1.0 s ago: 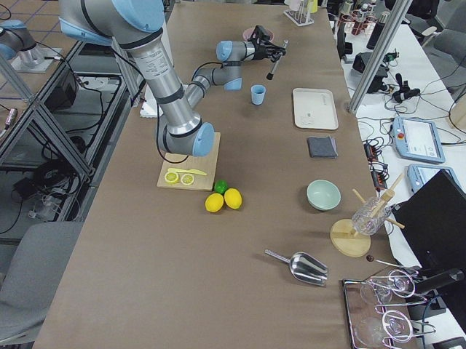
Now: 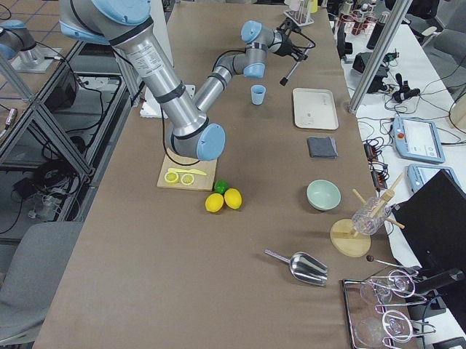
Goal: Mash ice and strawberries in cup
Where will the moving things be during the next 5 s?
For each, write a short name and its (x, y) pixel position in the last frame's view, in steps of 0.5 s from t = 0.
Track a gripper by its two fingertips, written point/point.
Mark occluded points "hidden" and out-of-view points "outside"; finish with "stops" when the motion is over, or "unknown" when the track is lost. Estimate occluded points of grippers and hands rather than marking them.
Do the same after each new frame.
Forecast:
steel muddler with black tip: (296, 64) (295, 88) (289, 113) (277, 140) (265, 167) (264, 179) (272, 181) stops
robot's right gripper: (303, 55)/(306, 59) (309, 84)/(311, 88) (300, 111)/(300, 116) (278, 156)/(278, 161) (271, 180)/(272, 185) (277, 176)/(277, 181) (284, 180)/(285, 185) (287, 182)/(287, 187) (285, 182)/(286, 187) (285, 176)/(286, 189) (295, 161)/(296, 178)

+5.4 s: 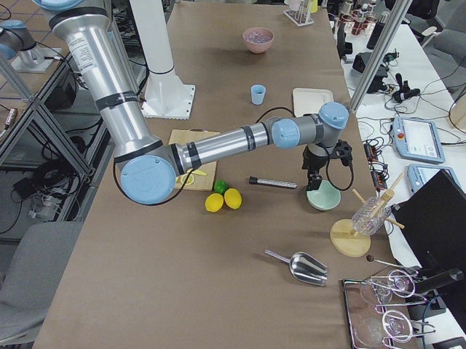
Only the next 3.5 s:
robot's left gripper: outside/(281, 1) outside outside outside stops
robot's right gripper: (304, 173)/(309, 194) (284, 210)/(283, 236) (264, 230)/(261, 257) (257, 254)/(254, 282) (258, 252)/(255, 281) (262, 227)/(259, 254) (261, 223)/(258, 249) (261, 223)/(258, 250)

